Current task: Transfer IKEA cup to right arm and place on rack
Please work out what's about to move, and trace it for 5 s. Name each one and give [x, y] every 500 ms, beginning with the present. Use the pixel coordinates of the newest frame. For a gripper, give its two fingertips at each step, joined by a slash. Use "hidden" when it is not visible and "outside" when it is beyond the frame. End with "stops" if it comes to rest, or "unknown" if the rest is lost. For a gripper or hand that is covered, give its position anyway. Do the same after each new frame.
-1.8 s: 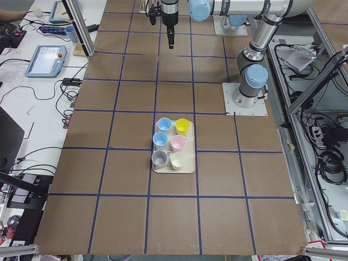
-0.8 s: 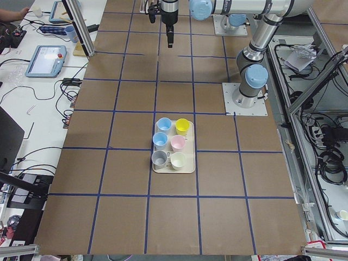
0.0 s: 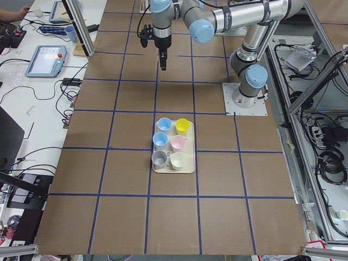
light blue cup: [164, 126] [164, 126] [164, 126] [164, 126] [164, 126] [164, 126] [164, 126] [163, 125] [161, 125] [159, 118] [155, 94]
robot's left gripper: [164, 71]/[164, 58] [158, 96]/[164, 83] [156, 121]/[165, 107] [151, 132]/[161, 120] [148, 134]/[158, 122] [147, 133]/[159, 122] [149, 135]/[161, 125] [150, 135]/[161, 126] [155, 131]/[157, 129] [154, 124]/[154, 124] [150, 100]/[151, 100]

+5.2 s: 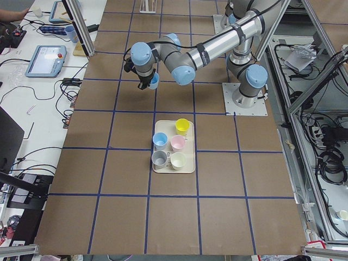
light blue cup: [153, 81] [154, 51] [155, 20] [156, 4] hidden hidden hidden hidden hidden hidden hidden
robot's left gripper: [148, 86]/[149, 85] [148, 48]/[148, 48] [155, 21]/[154, 21] [161, 5]/[161, 5] outside outside stops

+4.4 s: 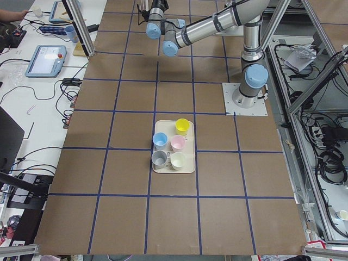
robot's left gripper: outside outside outside outside outside outside outside [160, 5]/outside [148, 21]/[136, 11] [134, 29]/[125, 14] [135, 44]/[130, 29]

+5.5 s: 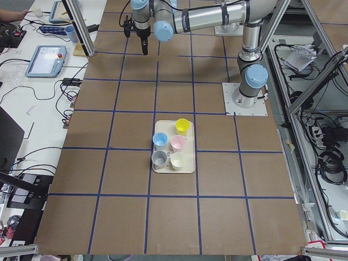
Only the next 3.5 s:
robot's left gripper: [145, 55]/[144, 42] [159, 52]/[159, 41] [167, 52]/[167, 42] [172, 54]/[171, 43] [173, 52]/[172, 41] stops

